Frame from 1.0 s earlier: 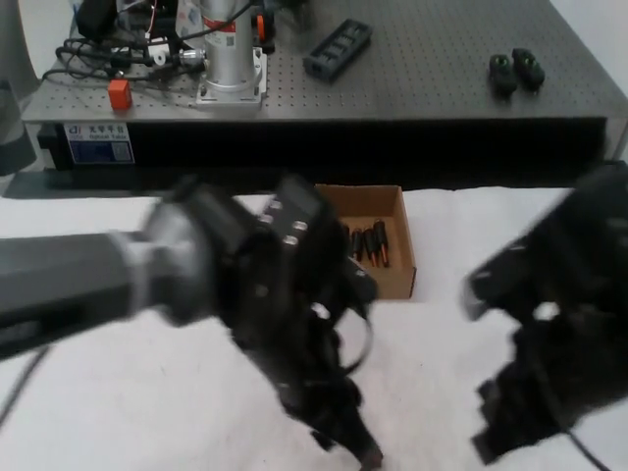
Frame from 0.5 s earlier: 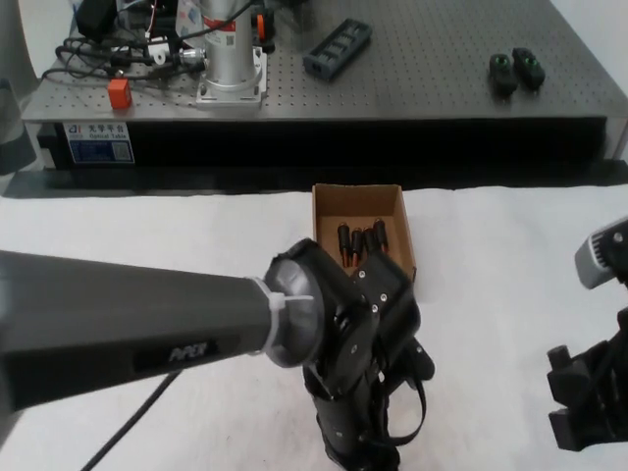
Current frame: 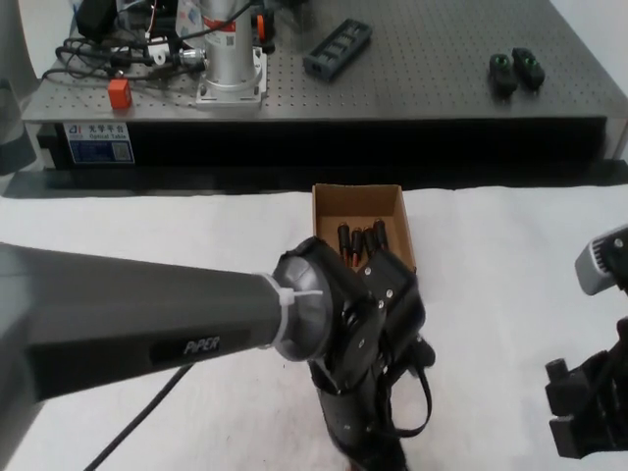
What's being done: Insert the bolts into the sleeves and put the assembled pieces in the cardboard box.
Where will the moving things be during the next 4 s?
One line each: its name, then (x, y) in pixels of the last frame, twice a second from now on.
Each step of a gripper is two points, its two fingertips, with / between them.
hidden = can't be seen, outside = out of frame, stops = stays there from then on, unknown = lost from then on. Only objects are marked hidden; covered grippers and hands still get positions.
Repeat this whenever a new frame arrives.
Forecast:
copper bolt: (357, 469) (364, 227) (383, 208) (384, 209) (386, 219) (414, 207) (406, 216) (388, 231) (370, 247)
black sleeve: (561, 381) (459, 407) (378, 322) (379, 299) (381, 275) (414, 209) (407, 209) (388, 228) (370, 246)
assembled bolt and sleeve: (344, 244) (344, 244) (344, 244) (344, 244) (344, 244) (344, 244) (339, 244) (331, 244) (324, 243)
assembled bolt and sleeve: (356, 247) (356, 247) (356, 247) (356, 247) (356, 247) (356, 247) (350, 247) (343, 247) (336, 247)
left gripper: (402, 469)/(378, 469) (386, 214)/(383, 202) (395, 188)/(392, 176) (396, 188)/(393, 176) (399, 203)/(397, 189) (355, 237)/(350, 219) outside outside outside
right gripper: (553, 400)/(566, 389) (454, 426)/(459, 412) (372, 340)/(377, 326) (373, 318)/(378, 305) (374, 294)/(379, 281) (406, 223)/(412, 209) (433, 238)/(436, 219) (456, 278)/(456, 253) (480, 319)/(476, 287)

